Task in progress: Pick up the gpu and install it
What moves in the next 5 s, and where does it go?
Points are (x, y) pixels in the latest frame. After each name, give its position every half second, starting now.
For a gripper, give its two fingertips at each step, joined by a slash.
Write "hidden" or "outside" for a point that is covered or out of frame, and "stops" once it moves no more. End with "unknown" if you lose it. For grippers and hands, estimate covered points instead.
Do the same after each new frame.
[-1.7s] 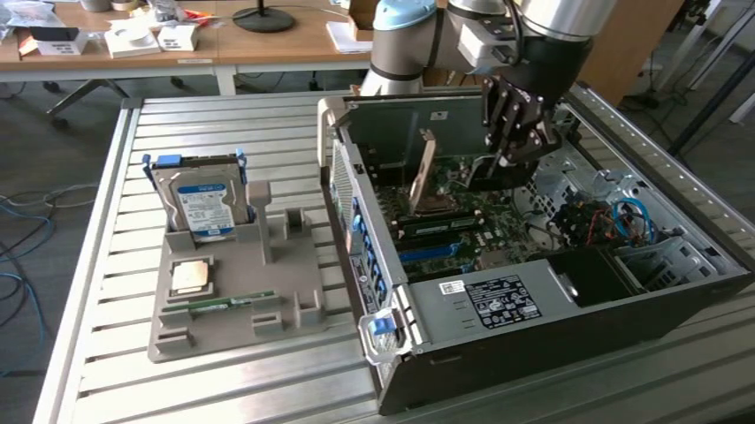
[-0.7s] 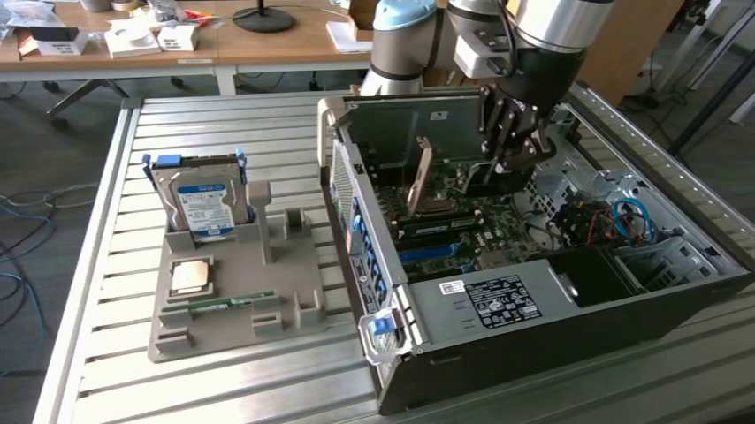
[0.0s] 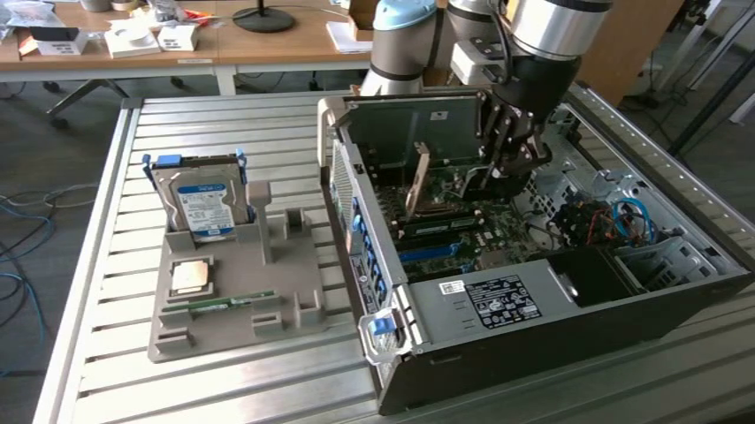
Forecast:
graphics card with metal bracket: (470, 184) (467, 187) (465, 190) (464, 192) (462, 196) (461, 198) (459, 200) (458, 203) (457, 205) stops
gripper: (483, 175)/(489, 183) (481, 177)/(487, 186) (479, 180)/(485, 189) (477, 183)/(482, 192) (475, 186)/(481, 195) (474, 188)/(479, 197) (473, 190)/(478, 199) (472, 193)/(477, 202) (470, 195)/(475, 204) stops

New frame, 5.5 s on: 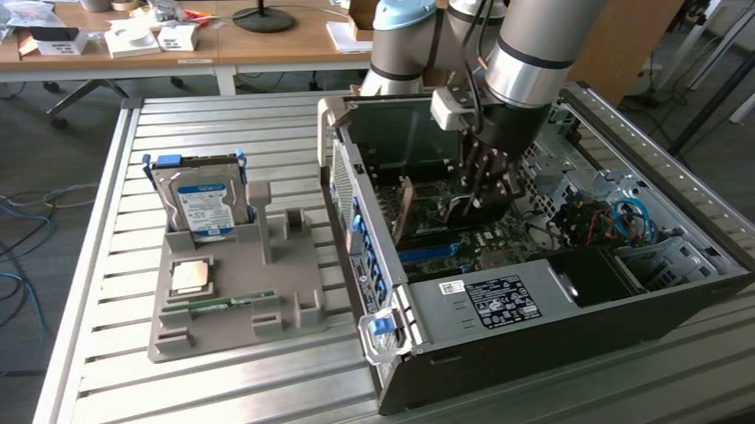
graphics card with metal bracket: (453, 211) (452, 212) (450, 213) (449, 215) (448, 217) (445, 221) (443, 222) stops
gripper: (467, 202)/(472, 211) (466, 204)/(470, 213) (465, 204)/(469, 213) (462, 205)/(467, 214) (460, 208)/(464, 217) (458, 211)/(462, 220) (455, 212)/(460, 221) stops

